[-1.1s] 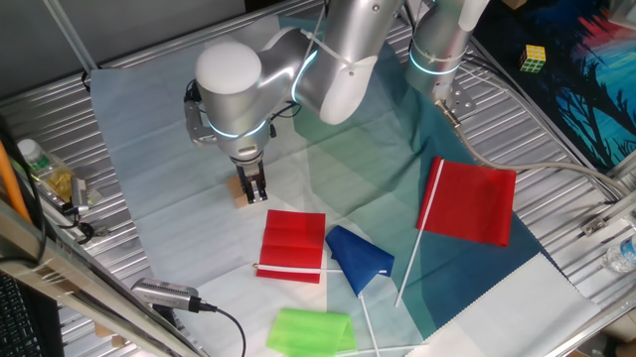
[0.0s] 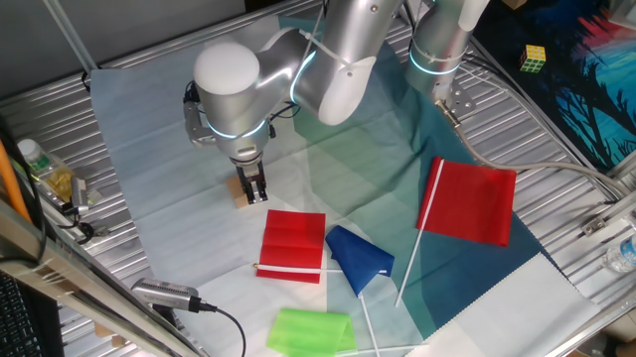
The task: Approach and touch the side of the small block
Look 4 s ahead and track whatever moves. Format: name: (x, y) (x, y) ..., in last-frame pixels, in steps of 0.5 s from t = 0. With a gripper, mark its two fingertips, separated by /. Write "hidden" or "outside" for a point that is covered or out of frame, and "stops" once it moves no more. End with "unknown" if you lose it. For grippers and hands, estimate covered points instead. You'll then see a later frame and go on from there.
gripper: (258, 201)/(258, 201) (270, 193)/(270, 193) (277, 180)/(277, 180) (268, 176)/(268, 176) (260, 179)/(260, 179) (254, 181)/(254, 181) (255, 181)/(255, 181) (256, 180)/(256, 180) (260, 177)/(260, 177)

